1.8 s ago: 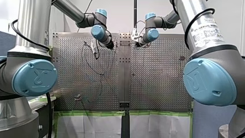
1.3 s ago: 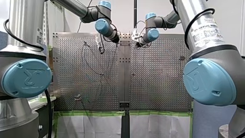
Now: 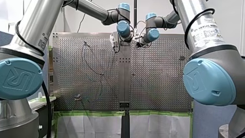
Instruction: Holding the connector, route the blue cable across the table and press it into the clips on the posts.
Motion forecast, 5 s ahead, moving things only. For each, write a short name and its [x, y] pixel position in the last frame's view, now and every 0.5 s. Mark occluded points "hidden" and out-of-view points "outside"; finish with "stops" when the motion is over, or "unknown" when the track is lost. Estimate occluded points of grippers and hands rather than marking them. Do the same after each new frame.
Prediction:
robot's left gripper: [129, 38] [128, 41] [125, 42] [125, 45] [125, 49] [124, 48] [123, 49] [124, 47] [124, 52] [124, 58] [124, 72]
robot's right gripper: [138, 45] [138, 45] [138, 45] [138, 45] [138, 45] [138, 45] [137, 47] [138, 53] [139, 58] [142, 65] [143, 70]

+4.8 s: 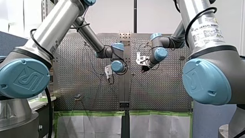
robot's left gripper: [124, 68] [123, 75] [122, 83] [125, 81] [126, 76] [125, 76] [125, 75] [125, 76] [126, 75] [130, 74] [140, 70]
robot's right gripper: [143, 69] [144, 73] [146, 74] [146, 75] [148, 74] [150, 75] [152, 73] [156, 72] [159, 71] [161, 70] [162, 67]

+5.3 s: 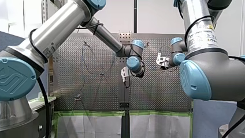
robot's left gripper: [142, 73] [141, 72] [145, 74] [144, 72] [146, 70] [147, 68] [146, 58] [146, 46] [145, 48] [144, 48] [143, 45]
robot's right gripper: [162, 67] [162, 67] [162, 67] [162, 67] [161, 67] [161, 64] [161, 51] [160, 44] [160, 43] [159, 43] [159, 41]

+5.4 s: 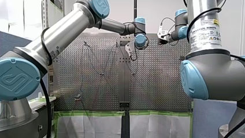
robot's left gripper: [141, 45] [141, 50] [143, 52] [144, 50] [145, 43] [137, 37] [132, 29] [129, 21] [128, 24] [127, 30] [125, 36]

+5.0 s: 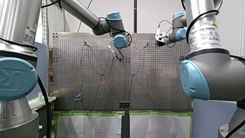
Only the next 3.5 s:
robot's left gripper: [125, 36] [124, 42] [122, 57] [120, 67] [115, 74] [111, 79] stops

